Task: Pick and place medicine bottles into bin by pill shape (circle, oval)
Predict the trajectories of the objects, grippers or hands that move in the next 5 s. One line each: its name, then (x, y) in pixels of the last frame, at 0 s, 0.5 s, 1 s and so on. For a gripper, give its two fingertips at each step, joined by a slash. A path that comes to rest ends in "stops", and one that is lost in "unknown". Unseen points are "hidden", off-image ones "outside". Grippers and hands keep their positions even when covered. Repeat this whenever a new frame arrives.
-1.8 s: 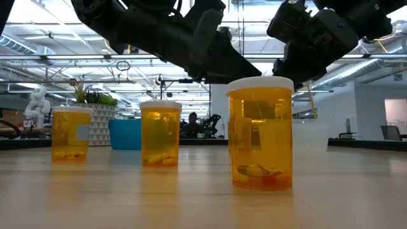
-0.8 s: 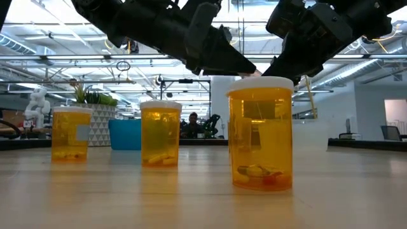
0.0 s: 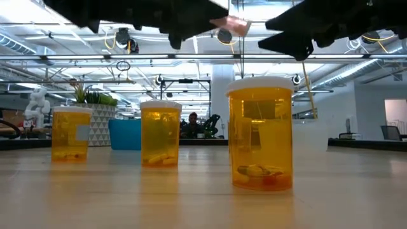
small pink packet: (231, 25) (235, 11) (238, 0) (242, 0) (245, 0) (263, 35) (284, 78) (300, 113) (303, 128) (304, 136) (304, 137)
robot's left gripper: (227, 23)/(229, 15) (231, 7)/outside outside outside (228, 13)/outside (208, 44)/(215, 32) (207, 55)/(211, 44) stops
robot's right gripper: (265, 28)/(259, 46) (252, 7)/(248, 29) outside/(242, 9) outside/(242, 2) outside/(243, 0) (260, 15)/(260, 22) (284, 69)/(285, 71) (302, 103)/(304, 103) (306, 123)/(307, 123) (304, 130)/(306, 129) (302, 122)/(305, 121)

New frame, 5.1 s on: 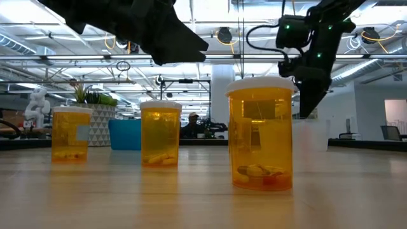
amber pill bottle with grey label: (71, 134) (71, 134) (71, 134) (71, 134) (71, 134) (79, 126) (116, 91) (151, 66) (156, 81) (148, 107) hidden
robot's left gripper: (206, 58)/(209, 47) (159, 72)/(155, 63) (99, 75)/(77, 58) (86, 105)/(54, 100) (93, 127)/(61, 129) (85, 128)/(63, 128) (118, 93)/(105, 90) (159, 58)/(155, 55) (160, 75)/(160, 74) (145, 109)/(146, 110) (142, 126)/(144, 128)
robot's right gripper: (303, 117)/(306, 117) (292, 76)/(295, 79) (288, 53)/(285, 61) (288, 50)/(284, 58) (289, 51)/(285, 58) (289, 51)/(285, 58) (289, 54)/(284, 60) (288, 63)/(282, 67) (281, 65)/(276, 65) stops

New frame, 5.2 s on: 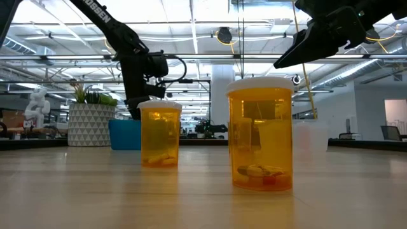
amber pill bottle: (244, 133) (244, 133) (244, 133) (244, 133) (244, 133) (244, 133) (244, 133) (244, 133) (244, 133) (244, 133) (231, 123)
robot's left gripper: (141, 129)/(142, 131) (143, 127)/(145, 131) (148, 105)/(151, 108) (169, 77)/(174, 82) (198, 41)/(205, 39) (224, 73)/(227, 67) (235, 111)/(240, 112) (237, 121)/(239, 122) (239, 121)/(240, 122) (238, 123)/(239, 125) (236, 119)/(237, 121)
robot's right gripper: (280, 66)/(275, 67) (280, 66)/(276, 67) (280, 65)/(276, 67) (283, 67)/(278, 69) (277, 77)/(275, 79) (268, 101)/(266, 102) (281, 107)/(277, 107) (286, 106)/(282, 106) (290, 94)/(286, 95) (291, 89)/(286, 90) (291, 90)/(287, 91)

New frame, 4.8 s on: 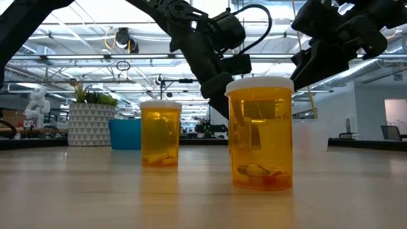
amber pill bottle: (244, 133) (212, 108) (180, 82) hidden hidden hidden hidden hidden hidden hidden hidden
robot's left gripper: (238, 123)/(239, 125) (220, 100)/(221, 100) (176, 62)/(177, 61) (160, 92)/(164, 92) (157, 112)/(162, 115) (156, 120)/(160, 123) (155, 124)/(159, 128) (155, 120)/(160, 126) (150, 80)/(153, 81) (116, 53)/(103, 41) (121, 70)/(87, 44)
robot's right gripper: (291, 89)/(286, 90) (293, 91)/(288, 93) (292, 90)/(287, 91) (291, 89)/(286, 90) (290, 89)/(286, 90) (290, 89)/(286, 90) (290, 89)/(286, 90) (290, 89)/(286, 90) (291, 89)/(286, 91) (290, 87)/(286, 90) (285, 63)/(281, 69)

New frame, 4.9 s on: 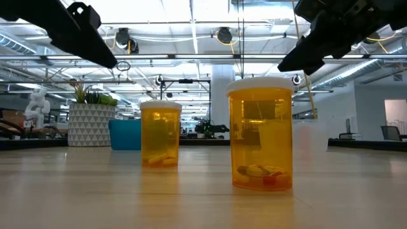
amber pill bottle: (160, 134) (160, 134) (160, 134) (160, 134) (160, 134) (160, 134) (162, 127) (158, 66) (145, 41) (142, 67) (135, 106)
robot's left gripper: (115, 64)/(77, 36) (134, 62)/(117, 40) (146, 39)/(131, 13) (155, 76)/(139, 63) (165, 97)/(155, 94) (167, 115)/(158, 115) (166, 117)/(158, 118) (161, 59)/(154, 48) (144, 31)/(141, 23) (139, 58)/(141, 58) (132, 97)/(136, 98)
robot's right gripper: (284, 63)/(280, 69) (290, 62)/(285, 68) (297, 74)/(291, 79) (289, 78)/(284, 81) (288, 79)/(283, 81) (290, 78)/(284, 82) (290, 78)/(284, 81) (291, 80)/(286, 83) stops

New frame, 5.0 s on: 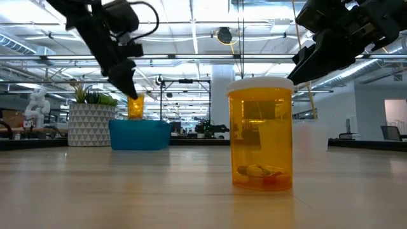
amber pill bottle: (135, 106) (134, 118) hidden hidden hidden hidden hidden hidden hidden hidden hidden
robot's left gripper: (132, 97)/(136, 98) (129, 111)/(135, 113) (130, 125)/(135, 128) (130, 124)/(137, 128) (135, 108)/(144, 113) (156, 66)/(157, 56) (182, 5)/outside (228, 61)/(231, 39) (247, 85)/(261, 69) (258, 100)/(271, 92) (261, 101)/(269, 96)
robot's right gripper: (292, 81)/(286, 84) (291, 81)/(286, 84) (291, 81)/(286, 84) (291, 81)/(286, 84) (291, 81)/(286, 84) (293, 83)/(288, 86) (293, 83)/(288, 86) (296, 84)/(291, 88) (300, 82)/(294, 87) stops

